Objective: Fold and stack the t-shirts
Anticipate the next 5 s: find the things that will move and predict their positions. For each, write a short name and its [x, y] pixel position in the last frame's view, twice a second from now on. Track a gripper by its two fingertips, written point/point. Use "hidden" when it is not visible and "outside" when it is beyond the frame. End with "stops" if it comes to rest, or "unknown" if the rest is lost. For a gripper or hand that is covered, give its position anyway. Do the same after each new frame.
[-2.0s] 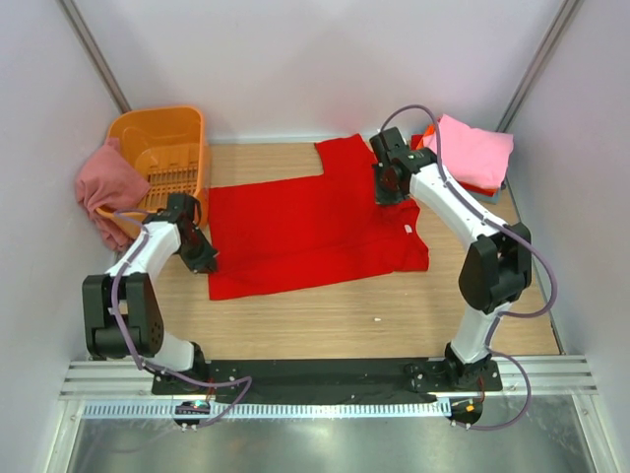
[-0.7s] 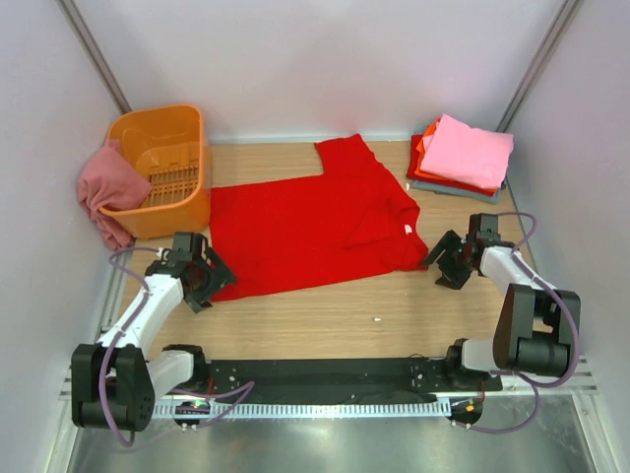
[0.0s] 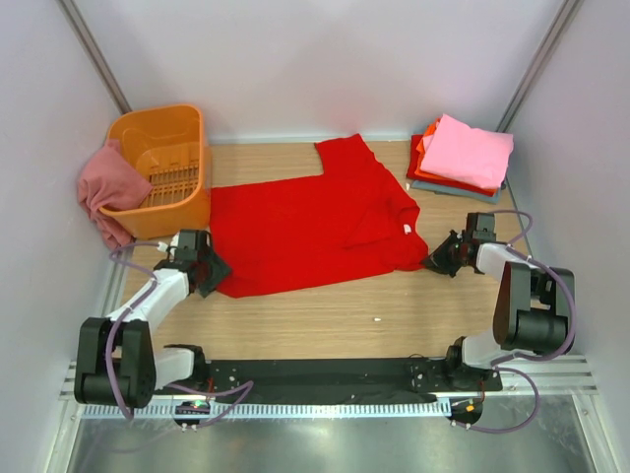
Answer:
red t-shirt: [318, 228] [321, 235] [324, 242] stops
robot's left gripper: [218, 287]/[229, 274] [226, 283]/[226, 283] [218, 299]/[230, 286] [197, 267]/[227, 247] [193, 271]/[225, 255] stops
robot's right gripper: [423, 264]/[423, 264] [441, 264]/[441, 264] [445, 267]/[454, 279] [426, 237]/[444, 253] [396, 254]/[405, 259] [395, 255]/[401, 258] [383, 240]/[383, 240] [353, 213]/[364, 217] [352, 218]/[367, 221] [355, 238]/[366, 239] [363, 239]/[363, 239]

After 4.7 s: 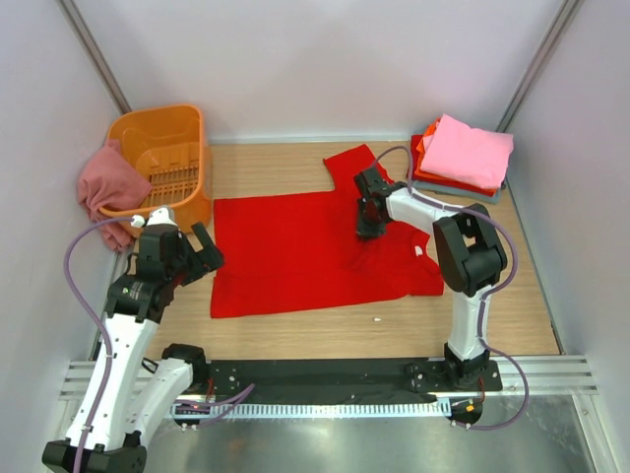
red t-shirt: [326, 245] [326, 245] [326, 245] [326, 245] [328, 248] [333, 257] stops
robot's left gripper: [190, 270]/[221, 254] [189, 270]/[221, 254] [189, 270]/[221, 254] [199, 270]/[228, 255] [240, 296]/[268, 283] [243, 307]/[271, 295] [234, 300]/[267, 287] [197, 269]/[236, 265] stops
robot's right gripper: [361, 239]/[364, 239] [362, 235]/[362, 235] [344, 224]/[347, 224] [349, 223]/[371, 227] [380, 274]/[401, 283] [389, 288]/[409, 301] [396, 276]/[418, 289] [374, 151]/[396, 158] [375, 143]/[394, 148] [370, 153]/[379, 155] [372, 157]/[372, 157]

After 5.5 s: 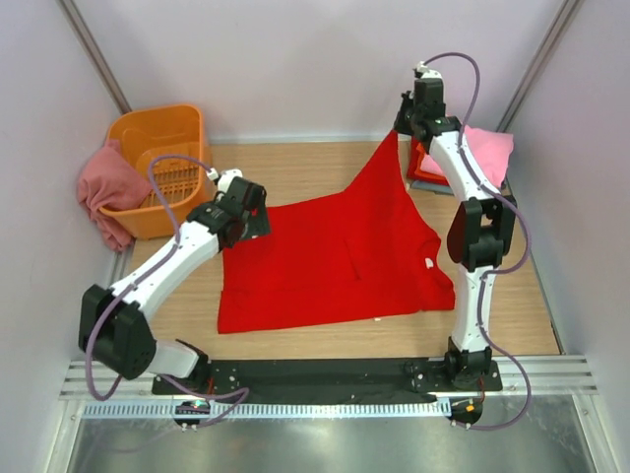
robot's left gripper: [226, 236]/[259, 227] [233, 212]/[262, 202] [229, 212]/[249, 202] [232, 208]/[250, 198] [241, 201]/[244, 199] [231, 207]/[253, 195] [231, 195]/[252, 184] [234, 202]/[251, 193] [237, 199]/[248, 193] [242, 196]/[242, 196] [242, 200]/[242, 200]
robot's right gripper: [399, 122]/[399, 122] [415, 143]/[415, 143] [418, 144]/[418, 144] [417, 145]/[417, 145] [416, 144]/[416, 144] [408, 145]/[408, 145] [419, 142]/[419, 142] [421, 142]/[421, 142] [421, 150]/[421, 150] [420, 147]/[420, 147] [422, 137]/[422, 137]

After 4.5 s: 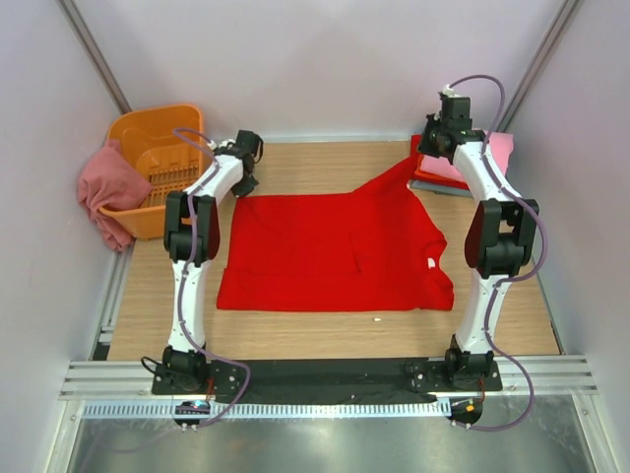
red t-shirt: [339, 245] [340, 243] [337, 250] [337, 261] [337, 267] [338, 269] [338, 269] [338, 268] [340, 263] stops
robot's left gripper: [243, 196]/[243, 196] [242, 200]/[242, 200] [234, 202]/[234, 202] [233, 224]/[233, 224] [232, 241]/[232, 241] [207, 259]/[237, 250] [215, 248]/[244, 239] [232, 255]/[258, 248] [243, 272]/[269, 264] [284, 340]/[317, 339] [270, 295]/[302, 289]
robot's right gripper: [420, 147]/[420, 147] [422, 137]/[422, 137] [424, 168]/[424, 168] [433, 203]/[433, 203] [441, 226]/[441, 226] [437, 251]/[454, 262] [419, 239]/[432, 247] [401, 245]/[414, 252] [378, 212]/[394, 217] [322, 172]/[338, 174] [336, 153]/[360, 155]

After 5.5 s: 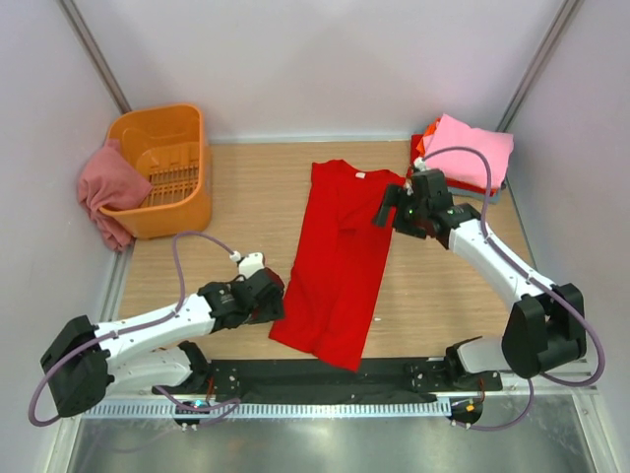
red t-shirt: [338, 261] [336, 263] [330, 270] stops
robot's left gripper: [259, 314]/[282, 310] [276, 326]/[276, 326] [246, 352]/[271, 340] [225, 286]/[262, 283] [218, 278]/[255, 277] stops
robot's right gripper: [374, 221]/[400, 228] [380, 226]/[406, 234] [375, 220]/[401, 227] [333, 185]/[346, 185] [331, 195]/[341, 195] [331, 197]/[332, 197] [338, 199]/[338, 199] [358, 224]/[358, 224] [372, 247]/[394, 250] [357, 208]/[360, 208] [368, 204]/[369, 204]

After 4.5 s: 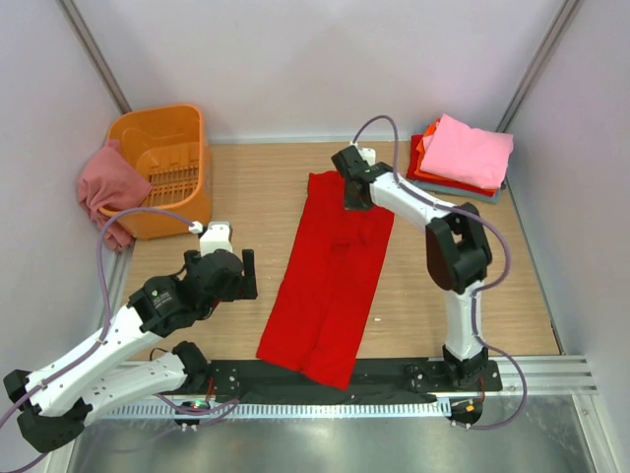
robot's right gripper: [356, 207]/[358, 207] [370, 205]/[371, 205] [383, 208]/[386, 209] [370, 200]/[379, 201] [366, 212]/[374, 212] [371, 215]/[371, 215] [373, 215]/[374, 215] [364, 220]/[375, 219] [372, 226]/[373, 226] [384, 236]/[386, 236] [383, 230]/[395, 231]

